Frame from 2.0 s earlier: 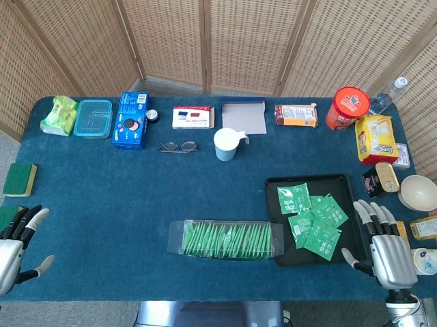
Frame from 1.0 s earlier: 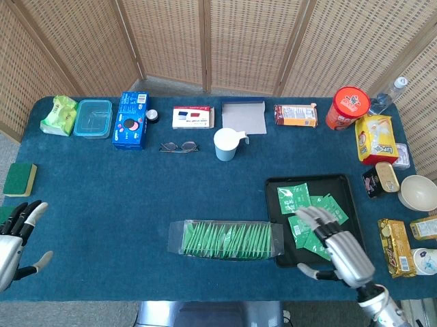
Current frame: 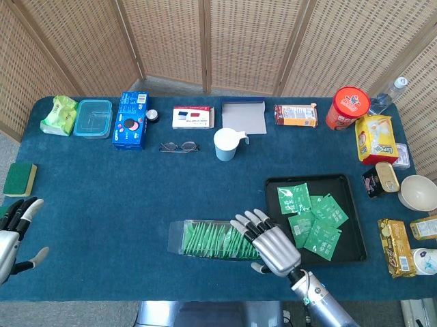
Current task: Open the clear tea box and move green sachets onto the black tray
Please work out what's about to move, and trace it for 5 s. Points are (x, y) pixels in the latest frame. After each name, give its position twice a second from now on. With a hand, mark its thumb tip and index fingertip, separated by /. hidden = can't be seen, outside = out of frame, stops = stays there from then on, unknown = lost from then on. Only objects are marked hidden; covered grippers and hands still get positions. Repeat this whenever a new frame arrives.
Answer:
clear plastic tea box: (226, 239) (225, 238) (225, 237) (225, 237) (225, 235) (225, 235) (226, 233) (228, 234) (229, 223) (229, 210) (228, 209)
green tea sachet: (227, 240) (227, 238) (228, 238) (228, 237) (227, 236) (227, 236) (228, 238) (231, 243) (232, 237) (229, 218) (228, 224)
green tea sachet: (231, 240) (231, 239) (232, 239) (232, 238) (231, 236) (232, 237) (233, 239) (235, 243) (236, 237) (233, 218) (232, 226)
left robot hand: (48, 248)/(42, 200) (48, 249)/(42, 201) (48, 249)/(43, 201) (47, 249)/(42, 201) (46, 249)/(41, 202) (46, 250)/(41, 203) (45, 250)/(39, 203) (44, 249)/(37, 202) (42, 249)/(35, 202) stops
right robot hand: (252, 264)/(231, 222) (246, 256)/(228, 221) (246, 255)/(227, 221) (246, 248)/(227, 215) (244, 237)/(226, 206) (243, 218)/(229, 195) (239, 210)/(234, 208) (238, 207)/(234, 208) (241, 196)/(237, 196) (247, 183)/(244, 180) (249, 189)/(239, 167)

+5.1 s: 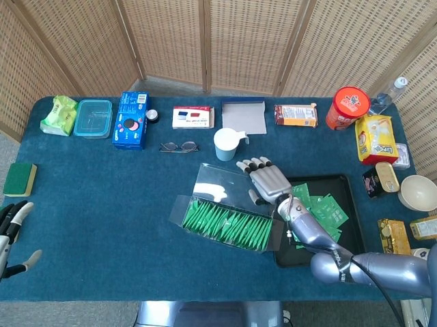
right robot hand: (250, 191)/(238, 163) (248, 207)/(235, 165) (248, 230)/(230, 204) (248, 235)/(227, 214) (243, 233)/(224, 217) (238, 232)/(221, 218) (234, 230)/(220, 220) (231, 229)/(218, 222) (230, 227)/(220, 222) (230, 226)/(221, 221) (241, 222)/(231, 215)

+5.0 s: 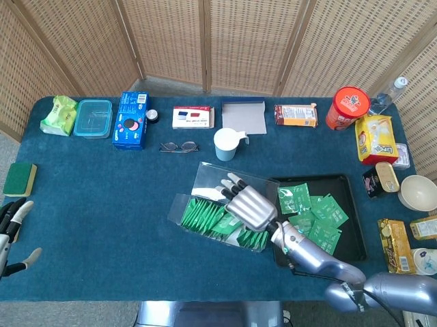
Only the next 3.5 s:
green tea sachet: (229, 222) (252, 211) (282, 203) (308, 197) (315, 206) (310, 220) stops
green tea sachet: (230, 225) (254, 213) (288, 210) (315, 210) (322, 227) (317, 247) stops
left robot hand: (41, 248)/(33, 202) (42, 247)/(33, 200) (44, 245)/(35, 197) (44, 242)/(34, 194) (42, 240)/(32, 193) (42, 243)/(32, 196) (39, 252)/(31, 204) (39, 259)/(31, 211)
right robot hand: (241, 222)/(231, 215) (270, 219)/(264, 211) (299, 216)/(297, 207) (323, 215)/(323, 203) (332, 215)/(330, 199) (328, 213)/(322, 185) (336, 219)/(334, 179) (346, 230)/(351, 189)

